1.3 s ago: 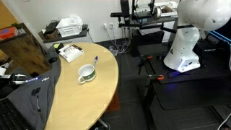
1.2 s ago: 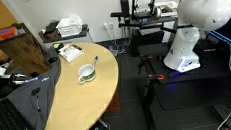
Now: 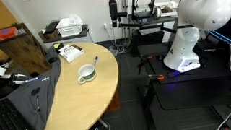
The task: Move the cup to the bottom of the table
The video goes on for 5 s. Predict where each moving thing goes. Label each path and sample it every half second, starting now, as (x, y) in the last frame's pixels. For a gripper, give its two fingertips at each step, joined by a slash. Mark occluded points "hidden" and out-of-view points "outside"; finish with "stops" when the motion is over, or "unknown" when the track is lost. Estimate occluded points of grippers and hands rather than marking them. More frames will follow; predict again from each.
white and green cup: (87, 73) (87, 73) (87, 73) (87, 73) (87, 73) (87, 74) (86, 75) (96, 77) (102, 77) stops
black robot gripper: (115, 27)/(114, 24) (103, 42)/(102, 39) (91, 58)/(90, 53) (87, 64)/(86, 60) (85, 70)/(84, 66) (84, 70)/(83, 68) (84, 70)/(83, 69) (93, 71)/(93, 70) (100, 71)/(100, 70) (102, 70)/(102, 69) (102, 70)/(101, 66)

